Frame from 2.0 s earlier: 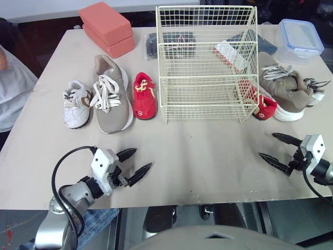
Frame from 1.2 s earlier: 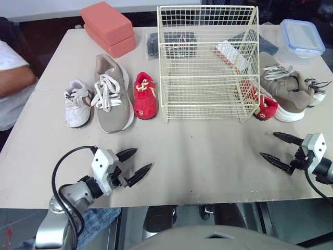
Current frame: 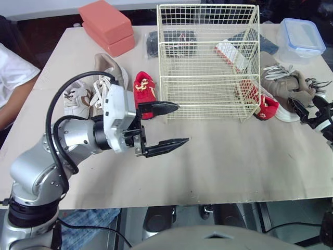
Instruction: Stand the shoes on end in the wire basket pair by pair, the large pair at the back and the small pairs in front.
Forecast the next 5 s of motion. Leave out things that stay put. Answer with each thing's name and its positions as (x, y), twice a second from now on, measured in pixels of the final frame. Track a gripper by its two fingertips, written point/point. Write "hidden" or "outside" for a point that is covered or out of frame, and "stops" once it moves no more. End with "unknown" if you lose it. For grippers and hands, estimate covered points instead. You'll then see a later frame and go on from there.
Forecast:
large taupe sneaker: (283, 87) (282, 87) (310, 39) (276, 16) (207, 80) (200, 130) (193, 126) (191, 132) (197, 124) (217, 91) (229, 70)
left gripper: (180, 107)/(189, 139) (181, 107)/(190, 141) (181, 94)/(190, 127) (159, 81)/(169, 110) (129, 87)/(137, 114) (146, 96)/(149, 125) (166, 118)/(167, 143) (167, 126)/(168, 138) (172, 124)/(175, 128) (184, 105)/(187, 110) (195, 94)/(198, 97)
right gripper: (289, 98)/(314, 97) (297, 95)/(308, 96) (327, 60)/(332, 57) outside (265, 85)/(276, 75) (240, 120)/(254, 127) (224, 117)/(239, 123) (222, 108)/(234, 123) (230, 95)/(239, 110) (255, 98)/(265, 77) (240, 74)/(258, 58)

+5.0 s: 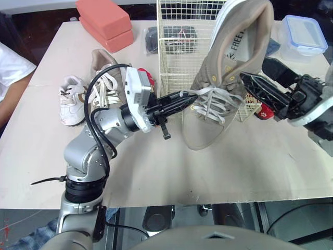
large taupe sneaker: (229, 70) (229, 70) (232, 48) (239, 8) (245, 4) (246, 7) (244, 15) (243, 25) (237, 33) (232, 35) (231, 35)
left gripper: (195, 94)/(198, 97) (193, 97)/(197, 101) (185, 88)/(194, 105) (170, 72)/(183, 98) (155, 63)/(171, 88) (143, 44)/(163, 71) (138, 34)/(160, 63) (139, 38)/(160, 66) (143, 42)/(163, 69) (136, 42)/(157, 66) (113, 47)/(134, 62)
right gripper: (240, 74)/(258, 58) (242, 66)/(253, 62) (258, 21)/(266, 21) outside outside (268, 0)/(276, 0) (270, 0)/(277, 0) (269, 7)/(277, 7) (261, 24)/(282, 20) (256, 38)/(285, 26) (246, 60)/(272, 39)

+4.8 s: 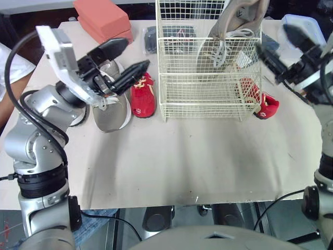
large taupe sneaker: (111, 93) (111, 93) (110, 92) (104, 94) (90, 91) (86, 34) (135, 10) (163, 5) (185, 4) (188, 16) (190, 29)
small white shoe: (76, 103) (76, 103) (74, 103) (69, 104) (65, 105) (73, 99) stops
left gripper: (128, 41)/(149, 61) (91, 56)/(112, 62) (80, 66)/(94, 65) (93, 71)/(97, 72) (74, 66)/(78, 68) (47, 3)/(51, 6) outside outside outside outside (169, 0)/(176, 0)
right gripper: (256, 44)/(284, 25) (232, 85)/(253, 60) (215, 111)/(233, 84) (213, 115)/(231, 87) (213, 112)/(231, 84) (213, 97)/(231, 68) (225, 77)/(245, 52) (233, 68)/(258, 44) (241, 60)/(270, 37) (246, 60)/(279, 35) (251, 60)/(288, 32)

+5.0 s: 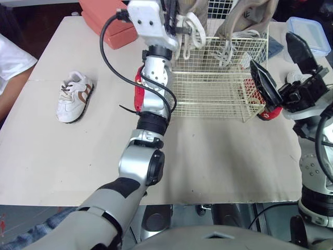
large taupe sneaker: (190, 29) (189, 31) (187, 33) stops
small red shoe: (259, 99) (259, 99) (259, 99) (259, 99) (259, 99) (263, 96) (254, 89) (232, 90) (208, 128) (200, 130) (207, 109)
left gripper: (169, 0)/(176, 0) (148, 0)/(172, 0) (127, 0)/(168, 0) (148, 36)/(174, 49) (168, 72)/(180, 99) (180, 89)/(186, 121) (180, 87)/(184, 118) (178, 86)/(180, 116) (184, 108)/(184, 135) (183, 117)/(183, 132) (188, 105)/(193, 116)
right gripper: (251, 60)/(288, 32) (258, 69)/(292, 48) (265, 78)/(297, 63) (264, 92)/(289, 81) (262, 107)/(281, 99) (270, 110)/(280, 105) (276, 109)/(278, 101) (267, 112)/(267, 102) (234, 119)/(239, 127) (230, 109)/(232, 132) (228, 117)/(237, 112)

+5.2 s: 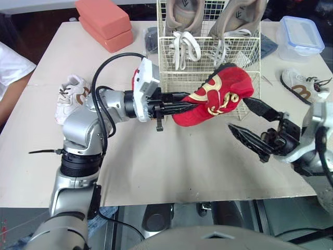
large taupe sneaker: (233, 35) (233, 35) (233, 35) (233, 35) (233, 35) (241, 34) (238, 34) stops
large taupe sneaker: (185, 34) (185, 34) (185, 34) (185, 34) (185, 34) (193, 35) (190, 36) stops
small red shoe: (214, 95) (216, 91) (244, 49) (254, 44) (243, 63) (248, 65) stops
small red shoe: (144, 94) (144, 94) hidden (144, 94) (144, 94) (144, 94) (144, 94) (144, 93) (144, 92) (144, 77) (143, 52)
cream wire basket: (209, 61) (209, 61) (209, 61) (209, 61) (209, 61) (219, 61) stops
left gripper: (191, 95)/(199, 105) (193, 92)/(200, 102) (192, 81)/(202, 102) (185, 69)/(198, 95) (180, 64)/(194, 90) (174, 66)/(190, 92) (143, 62)/(159, 81) (142, 70)/(152, 82) (140, 78)/(144, 83) (134, 65)/(137, 67) (124, 38)/(130, 39)
right gripper: (228, 124)/(242, 98) (227, 96)/(237, 94) (257, 53)/(268, 51) (266, 45)/(276, 44) (253, 61)/(261, 59) (243, 57)/(270, 57) (254, 78)/(276, 68) (243, 99)/(263, 82) (231, 121)/(249, 96) (226, 127)/(243, 99) (225, 123)/(242, 96)

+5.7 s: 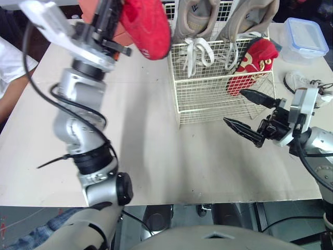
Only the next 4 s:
small red shoe: (143, 18) (168, 29) (182, 37) (182, 36) (187, 36) (187, 50) (187, 64) (188, 68) (188, 68)
left gripper: (110, 0)/(121, 0) (142, 20)/(151, 19) (160, 31)/(170, 37) (159, 33)/(171, 39) (168, 33)/(177, 41) (170, 48)/(183, 58) (173, 63)/(188, 74) (161, 73)/(186, 90) (159, 82)/(178, 103)
right gripper: (223, 118)/(239, 91) (229, 111)/(248, 87) (235, 108)/(255, 86) (238, 108)/(259, 86) (238, 108)/(259, 86) (241, 103)/(264, 79) (245, 97)/(268, 73) (244, 102)/(266, 77) (245, 118)/(261, 92)

